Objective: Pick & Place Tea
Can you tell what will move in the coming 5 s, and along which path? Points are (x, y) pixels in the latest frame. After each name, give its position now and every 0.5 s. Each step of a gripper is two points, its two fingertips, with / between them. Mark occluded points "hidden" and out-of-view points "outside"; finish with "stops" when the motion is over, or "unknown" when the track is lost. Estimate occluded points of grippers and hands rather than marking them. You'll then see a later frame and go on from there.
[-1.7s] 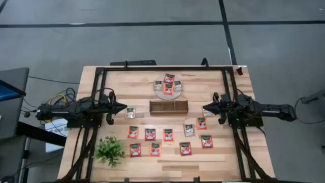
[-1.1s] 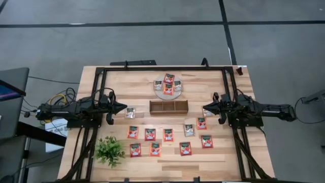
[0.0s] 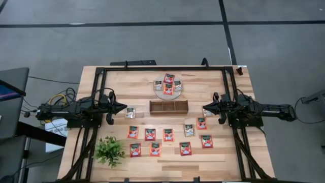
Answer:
robot's right gripper: (202, 108)/(202, 108) (202, 107)/(202, 107) (207, 98)/(207, 98) (207, 91)/(207, 91) (202, 87)/(202, 87) (212, 98)/(212, 97) (210, 104)/(214, 100) (208, 105)/(212, 102) (208, 108)/(212, 105) (205, 105)/(209, 103) (204, 107)/(209, 105)

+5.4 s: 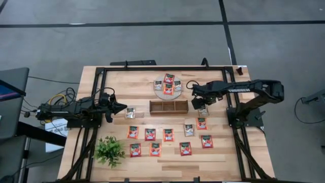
grey tea bag: (203, 111) (203, 111) (204, 111) (204, 110) (204, 110) (204, 109) (202, 104) (200, 100) hidden hidden hidden
robot's right gripper: (202, 105)/(206, 103) (206, 106)/(209, 103) (203, 107)/(206, 104) (203, 107)/(205, 105) (203, 106)/(204, 105) (206, 105)/(206, 105) (204, 99)/(204, 99) (195, 94)/(195, 94) (186, 97)/(186, 97) (182, 100)/(182, 100) (180, 98)/(180, 98)

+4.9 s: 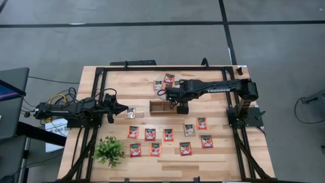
robot's right gripper: (180, 98)/(180, 98) (181, 98)/(181, 98) (181, 97)/(181, 97) (181, 97)/(181, 97) (181, 98)/(181, 97) (182, 89)/(182, 87) (179, 77)/(180, 75) (178, 76)/(178, 74) (182, 80)/(182, 79) (179, 81)/(179, 79) (179, 81)/(179, 79)

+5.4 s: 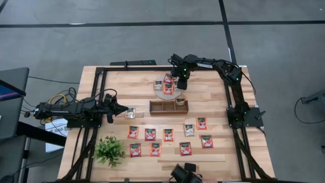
robot's right gripper: (181, 84)/(181, 82) (181, 84)/(181, 83) (182, 84)/(182, 84) (185, 84)/(185, 84) (181, 77)/(181, 77) (183, 77)/(185, 75) (182, 77)/(185, 73) (183, 79)/(186, 75) (182, 80)/(185, 76) stops

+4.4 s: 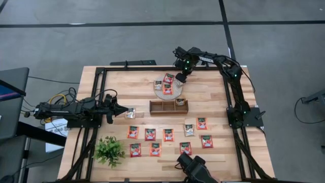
grey tea bag: (180, 82) (182, 82) (185, 82) (188, 82) stops
robot's right gripper: (182, 81)/(185, 77) (183, 81)/(185, 78) (185, 80)/(188, 77) (189, 80)/(191, 77) (189, 80)/(192, 77) (192, 82)/(198, 80) (192, 80)/(198, 78) (194, 77)/(198, 78) (193, 82)/(197, 84) stops

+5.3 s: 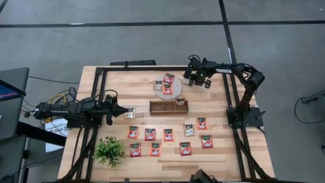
robot's right gripper: (191, 83)/(194, 84) (190, 80)/(193, 82) (189, 75)/(191, 76) (188, 73)/(189, 73) (191, 79)/(192, 79) (196, 75)/(197, 75) (192, 75)/(193, 75) (193, 81)/(199, 81) (191, 81)/(197, 82) (191, 88)/(196, 88) (192, 86)/(195, 86)

